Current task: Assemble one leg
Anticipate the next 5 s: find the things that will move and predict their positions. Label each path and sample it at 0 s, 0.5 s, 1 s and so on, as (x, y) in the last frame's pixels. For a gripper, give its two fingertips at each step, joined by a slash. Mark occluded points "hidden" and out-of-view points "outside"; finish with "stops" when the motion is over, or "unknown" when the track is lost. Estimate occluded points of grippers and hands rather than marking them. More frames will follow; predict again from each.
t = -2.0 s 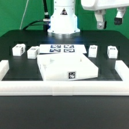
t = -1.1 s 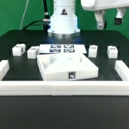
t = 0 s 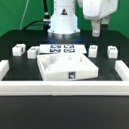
white square tabletop: (67, 67) (67, 67) (67, 67) (67, 67) (67, 67) (67, 67) (67, 67) (66, 67) (68, 68) (74, 69) (87, 71)
gripper: (97, 35)/(103, 31) (91, 38)/(96, 34) (83, 43)/(79, 37) (80, 44)/(77, 38) (67, 51)/(62, 44) (64, 55)/(60, 47) (61, 63)/(57, 55) (60, 61)/(58, 56) (59, 59)/(59, 58) (63, 59)/(63, 59) (82, 63)/(81, 63)

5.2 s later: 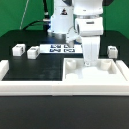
white square tabletop: (94, 73) (96, 73) (97, 73) stops
gripper: (88, 64)/(88, 64) (90, 64)/(90, 63) (91, 67)/(89, 61) (91, 68)/(89, 60) (95, 54)/(94, 47) (95, 51)/(96, 45) (90, 49)/(101, 44) (98, 48)/(115, 46) (100, 48)/(118, 47) (107, 47)/(125, 46) (105, 47)/(121, 47)

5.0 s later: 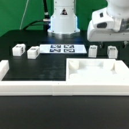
white table leg with markers: (113, 52) (112, 52) (112, 52) (111, 52) (112, 47) (113, 39) (114, 42) (115, 43) (121, 38) (120, 40) (120, 46)
gripper: (105, 47)/(121, 47) (103, 48)/(120, 48) (105, 50)/(118, 50) (108, 50)/(115, 50) (108, 42)/(116, 42) (109, 37)/(117, 37) (109, 38)/(118, 37) (109, 41)/(118, 40) (117, 32)/(126, 31) (115, 37)/(123, 36) (110, 38)/(118, 37)

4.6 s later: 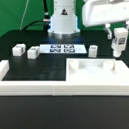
white table leg with markers: (120, 41) (120, 47) (120, 52) (121, 57) (121, 62) (120, 65) stops
gripper: (113, 38)/(121, 37) (110, 38)/(118, 37) (111, 46)/(120, 45) (114, 54)/(124, 52) (115, 58)/(124, 57) (114, 61)/(123, 60) (109, 62)/(128, 59) (109, 59)/outside (111, 55)/outside (109, 55)/outside (108, 57)/outside

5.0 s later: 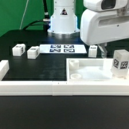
gripper: (108, 57)/outside (113, 57)/outside (116, 56)/(126, 54) (115, 56)/(127, 55) (118, 55)/(128, 56) (120, 55)/(128, 58) (113, 55)/outside (112, 57)/outside (113, 59)/outside (118, 57)/(127, 55) (117, 57)/(126, 55)

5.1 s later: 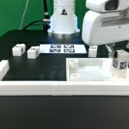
gripper: (115, 57)/(124, 55) (115, 56)/(126, 57) (119, 56)/(128, 58) (118, 55)/outside (113, 55)/outside (111, 58)/outside (111, 60)/outside (117, 59)/(127, 57) (116, 58)/(127, 58) (116, 57)/(127, 59) (117, 57)/(125, 60)

